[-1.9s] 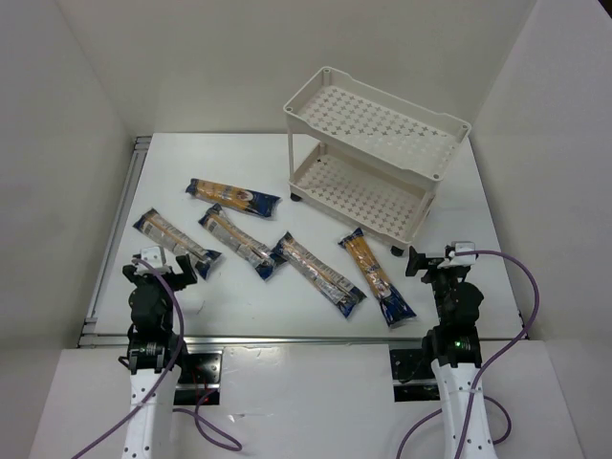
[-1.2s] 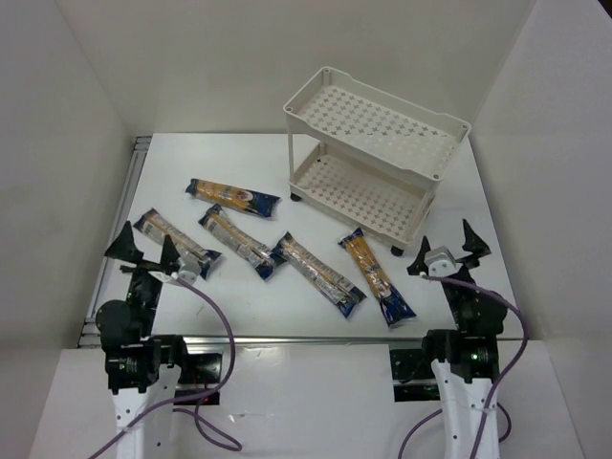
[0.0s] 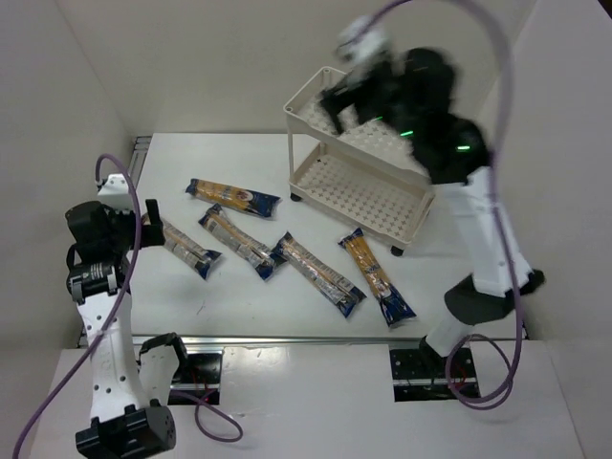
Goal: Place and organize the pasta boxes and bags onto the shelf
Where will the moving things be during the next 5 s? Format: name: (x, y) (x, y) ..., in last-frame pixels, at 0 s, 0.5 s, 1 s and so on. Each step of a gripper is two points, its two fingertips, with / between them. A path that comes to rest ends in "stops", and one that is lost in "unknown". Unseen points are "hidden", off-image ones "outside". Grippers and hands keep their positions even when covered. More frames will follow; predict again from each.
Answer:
yellow and blue spaghetti bag: (377, 277) (377, 277) (377, 277) (379, 277) (312, 221) (349, 180) (351, 181) (341, 201) (340, 196) (349, 177) (353, 173)
white two-tier shelf cart: (371, 158) (371, 158) (371, 158) (371, 158) (371, 158) (371, 158) (371, 159) (359, 170) (358, 159) (365, 142) (366, 140)
robot's left gripper: (121, 223)/(160, 221) (118, 235)/(156, 227) (118, 236)/(153, 223) (118, 237)/(151, 223) (118, 236)/(152, 223) (120, 236)/(153, 222) (122, 235)/(154, 221) (127, 218)/(160, 211) (118, 223)/(151, 236) (120, 223)/(153, 236) (133, 231)/(164, 245)
robot's right gripper: (316, 102)/(351, 68) (291, 258)/(305, 225) (349, 272)/(372, 252) (366, 271)/(373, 266) (315, 234)/(322, 221) (341, 180)/(345, 168) (344, 186)/(357, 159) (315, 217)/(332, 187) (323, 206)/(345, 182) (330, 209)/(350, 185) (309, 252)/(322, 225)

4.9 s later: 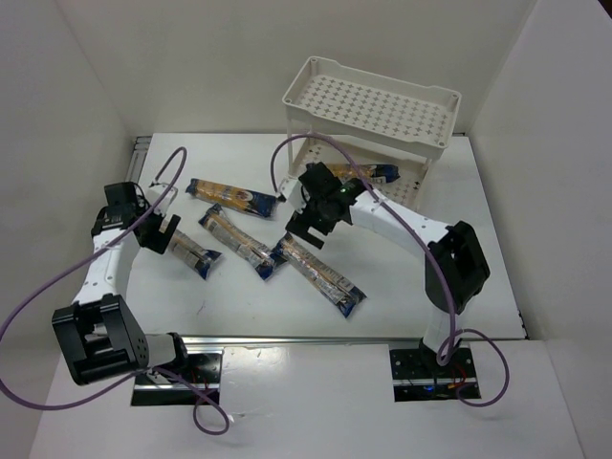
white-labelled spaghetti bag: (318, 274) (318, 274) (325, 249) (353, 187) (357, 170) (356, 170) (354, 175) (354, 181) stops
white-labelled spaghetti bag: (177, 243) (177, 243) (177, 243) (177, 243) (177, 243) (177, 243) (177, 243) (177, 243) (177, 241) (162, 228) hidden
robot's left gripper: (130, 229)/(162, 243) (143, 238)/(175, 244) (144, 239)/(177, 244) (140, 238)/(173, 244) (139, 238)/(172, 244) (139, 237)/(172, 243) (136, 231)/(168, 244) (155, 241)/(186, 235) (170, 252)/(196, 239) (166, 244)/(178, 240) (136, 145)/(150, 153)
robot's right gripper: (311, 242)/(325, 215) (311, 292)/(325, 267) (327, 260)/(333, 250) (354, 185)/(359, 174) (359, 176)/(364, 158) (359, 164)/(369, 137) (357, 171)/(368, 145) (330, 192)/(351, 164) (326, 204)/(346, 179) (327, 194)/(342, 175) (344, 133)/(369, 117)

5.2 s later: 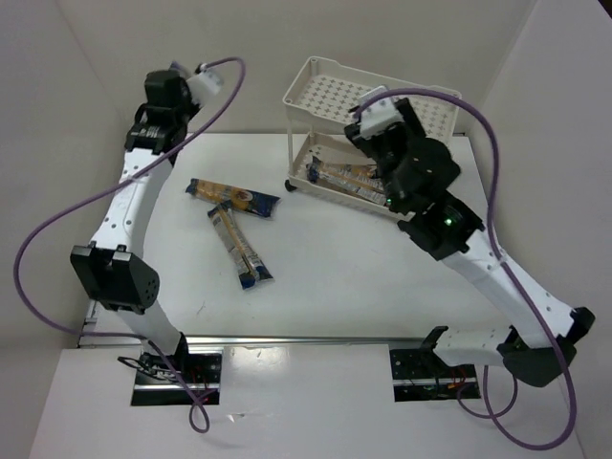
white-labelled spaghetti bag: hidden hidden (349, 49) (376, 77) (385, 94) (384, 112) stops
white-labelled spaghetti bag: (239, 246) (239, 246) (239, 246) (239, 246) (239, 246) (239, 246) (239, 246) (239, 246) (239, 246) (240, 248) (236, 216)
robot's left gripper: (159, 97)/(172, 108) outside/(231, 14) (344, 44)/(347, 60) (377, 75)/(379, 92) (378, 88)/(379, 104) (375, 57)/(381, 95) outside/(303, 2) outside/(50, 168) (30, 231)/(71, 200) (32, 229)/(72, 198) (35, 230)/(75, 199)
robot's right gripper: (369, 112)/(399, 98) (471, 113)/(509, 109) (477, 132)/(513, 129) (500, 136)/(541, 138) (482, 134)/(523, 133) (476, 133)/(518, 130) (406, 92)/(449, 75) (227, 224)/(245, 198) (226, 257)/(246, 236) (228, 248)/(236, 240) (232, 226)/(239, 213)

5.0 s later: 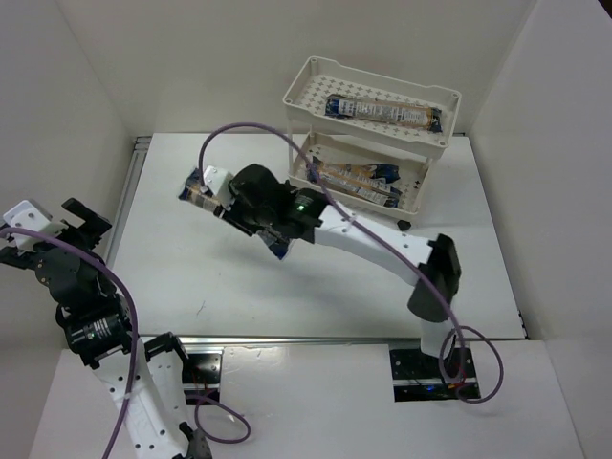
white-labelled spaghetti bag: (236, 214) (344, 61) (382, 55) (377, 90) stops
yellow and blue spaghetti bag: (232, 197) (232, 197) (232, 197) (232, 197) (232, 197) (232, 197) (230, 195) (226, 189) (236, 225) (231, 208) (247, 61)
robot's left gripper: (35, 230)/(76, 199) (51, 218)/(92, 192) (56, 217)/(95, 192) (56, 217)/(95, 192) (101, 185)/(142, 185) (226, 165)/(233, 195) (224, 177)/(226, 203) (224, 189)/(225, 196) (232, 224)/(234, 230) (232, 214)/(235, 222) (240, 57)/(246, 68)
robot's right gripper: (233, 220)/(239, 207) (336, 65)/(345, 50) (377, 58)/(384, 42) (366, 93)/(375, 63) (376, 54)/(405, 12) (374, 56)/(412, 16) (365, 79)/(396, 42) (355, 79)/(381, 47) (361, 81)/(386, 54) (386, 85)/(418, 57) (410, 72)/(450, 49)

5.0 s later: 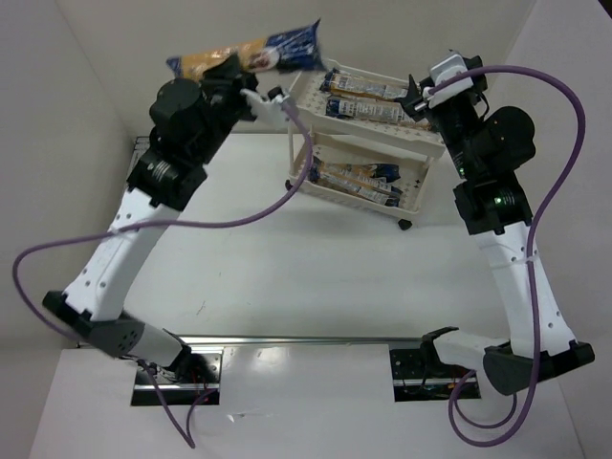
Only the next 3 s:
yellow and blue spaghetti bag: (248, 55) (351, 71) (372, 95) stops
robot's left gripper: (240, 56)/(246, 68) (353, 78)/(353, 88) (361, 60)/(362, 88) outside/(331, 17) outside/(37, 153) (93, 232)/(131, 212) (115, 239)/(149, 219)
robot's right gripper: (410, 72)/(450, 49) (483, 75)/(539, 64) (480, 80)/(539, 67) (468, 84)/(528, 69) (471, 152)/(521, 153) (486, 231)/(540, 240) (488, 277)/(536, 295)

